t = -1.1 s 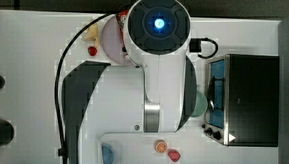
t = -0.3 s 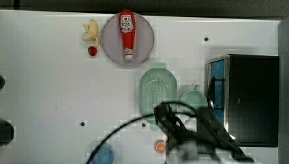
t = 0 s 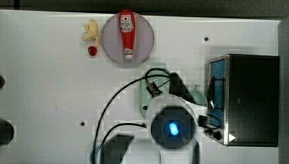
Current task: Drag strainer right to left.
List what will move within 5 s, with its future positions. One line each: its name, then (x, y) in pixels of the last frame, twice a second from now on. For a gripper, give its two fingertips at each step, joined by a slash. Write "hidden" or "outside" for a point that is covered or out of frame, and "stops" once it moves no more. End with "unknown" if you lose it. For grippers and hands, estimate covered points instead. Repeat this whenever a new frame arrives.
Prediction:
green oval strainer: (158, 96) (158, 96) (158, 97) (157, 97) (151, 96) (135, 96) (121, 96) (111, 94) (103, 98) (88, 96) (70, 98)
gripper: (169, 114)/(155, 91) (156, 118)/(151, 98) (147, 109)/(144, 90) (144, 110)/(143, 92) (135, 108)/(135, 89) (122, 108)/(120, 90) (109, 107)/(108, 89) (97, 109)/(96, 91) (88, 105)/(88, 86) (74, 105)/(74, 87) (59, 110)/(58, 91)

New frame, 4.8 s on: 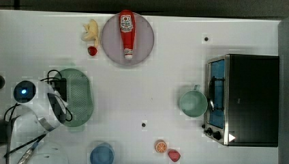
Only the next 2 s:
green oval strainer: (74, 97) (64, 100) (61, 99) (61, 99) hidden
gripper: (61, 107)/(61, 89) (51, 108)/(51, 90) (56, 112)/(56, 94) (74, 112)/(70, 91) (108, 84)/(95, 53)

